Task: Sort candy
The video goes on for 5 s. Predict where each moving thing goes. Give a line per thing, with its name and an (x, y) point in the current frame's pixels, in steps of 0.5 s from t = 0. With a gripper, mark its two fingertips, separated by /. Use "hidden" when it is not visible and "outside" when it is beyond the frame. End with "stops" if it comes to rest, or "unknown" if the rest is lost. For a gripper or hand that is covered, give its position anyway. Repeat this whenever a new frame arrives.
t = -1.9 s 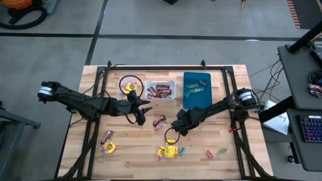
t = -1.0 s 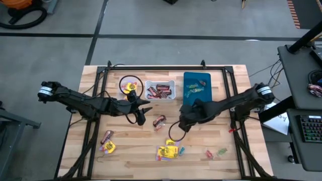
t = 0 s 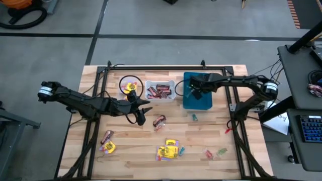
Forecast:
brown chocolate bar: (159, 120) (159, 120) (159, 120) (159, 120) (159, 120) (159, 120) (160, 120) (161, 120) (161, 104) (158, 94) (160, 89)
robot's left gripper: (150, 102)/(152, 107) (151, 104)/(153, 108) (152, 112)/(154, 116) (154, 119)/(155, 124) (157, 119)/(158, 123) (156, 118)/(158, 122) (157, 120)/(157, 121) (158, 120)/(158, 120) (157, 104)/(157, 104) (155, 91)/(155, 91) (158, 87)/(158, 87)
robot's right gripper: (205, 87)/(205, 87) (203, 87)/(204, 86) (199, 87)/(202, 86) (196, 93)/(198, 90) (194, 102)/(196, 99) stops

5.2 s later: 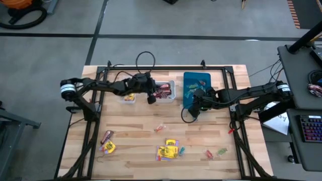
robot's left gripper: (161, 88)/(161, 88) (161, 90)/(161, 90) (161, 89)/(161, 90) (158, 89)/(159, 92) (160, 98)/(161, 101) (157, 106)/(157, 110) (151, 110)/(151, 114) stops
robot's right gripper: (192, 102)/(195, 99) (192, 102)/(195, 99) (192, 102)/(195, 99) (192, 105)/(195, 103) (190, 114)/(192, 112) (200, 127)/(202, 124) (199, 124)/(202, 122) (193, 124)/(197, 120) (194, 122)/(197, 119) (195, 121)/(195, 121) (189, 123)/(189, 123)

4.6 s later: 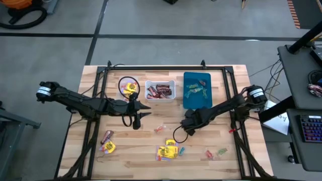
robot's left gripper: (151, 109)/(151, 113) (151, 109)/(151, 113) (152, 112)/(153, 116) (152, 114)/(153, 117) (152, 114)/(153, 117) (152, 115)/(153, 118) (155, 123)/(155, 127) (161, 136)/(161, 140) (170, 147)/(168, 155) (169, 144)/(168, 154) (168, 144)/(168, 152)
robot's right gripper: (195, 121)/(195, 121) (186, 122)/(186, 122) (181, 110)/(181, 110) (192, 91)/(192, 91) (195, 81)/(195, 81) (194, 83)/(195, 81) (193, 84)/(195, 80) (189, 103)/(191, 99) (191, 117)/(192, 112) (192, 121)/(193, 116) (192, 121)/(193, 116)

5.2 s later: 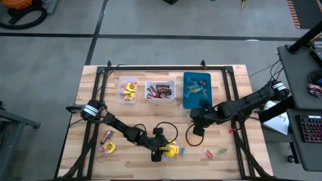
yellow candy packet: (172, 150) (171, 149) (170, 147) (157, 130) (142, 108) (129, 89) (131, 93) (129, 95) stops
robot's left gripper: (168, 144)/(168, 151) (168, 146)/(168, 148) (168, 146)/(168, 146) (157, 133)/(157, 133) (123, 89)/(123, 89) (121, 86)/(121, 86) (124, 87)/(125, 87) (125, 85)/(128, 88) (139, 102)/(141, 106) (151, 131)/(151, 137) (152, 124)/(153, 129)
robot's right gripper: (191, 121)/(192, 116) (191, 121)/(192, 116) (191, 121)/(192, 116) (190, 120)/(191, 116) (187, 121)/(188, 117) (187, 121)/(188, 117) (187, 121)/(188, 117) (188, 125)/(189, 121) (192, 137)/(194, 134) (207, 148)/(209, 146) (210, 155)/(213, 152)

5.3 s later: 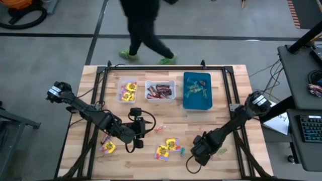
red wrapped candy: (209, 154) (209, 154) (208, 152) hidden hidden hidden hidden hidden hidden hidden (189, 101)
robot's left gripper: (152, 123)/(153, 128) (152, 123)/(153, 128) (152, 123)/(153, 128) (151, 123)/(152, 128) (149, 123)/(150, 127) (130, 127)/(132, 131) (121, 125)/(124, 128) (113, 130)/(116, 132) (108, 132)/(111, 134) (108, 133)/(111, 136) (110, 131)/(110, 131)
robot's right gripper: (206, 157)/(210, 152) (204, 153)/(206, 150) (204, 150)/(204, 150) (193, 130)/(193, 130) (193, 93)/(193, 93) (196, 91)/(197, 90) (194, 93)/(198, 90) stops

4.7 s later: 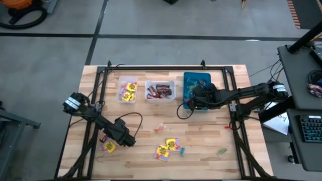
brown chocolate bar: (106, 137) (110, 136) hidden hidden (160, 91) (162, 92) stops
robot's left gripper: (108, 131)/(110, 133) (113, 130)/(113, 130) (144, 126)/(144, 126) (156, 102)/(156, 102) (154, 86)/(154, 86) (155, 85)/(156, 85) (156, 93)/(156, 96) (155, 123)/(155, 126) (156, 137)/(156, 141) (157, 142)/(156, 148) (161, 146)/(160, 155)
robot's right gripper: (193, 95)/(198, 91) (193, 95)/(198, 92) (193, 98)/(197, 94) (193, 101)/(197, 97) (192, 108)/(195, 104) stops

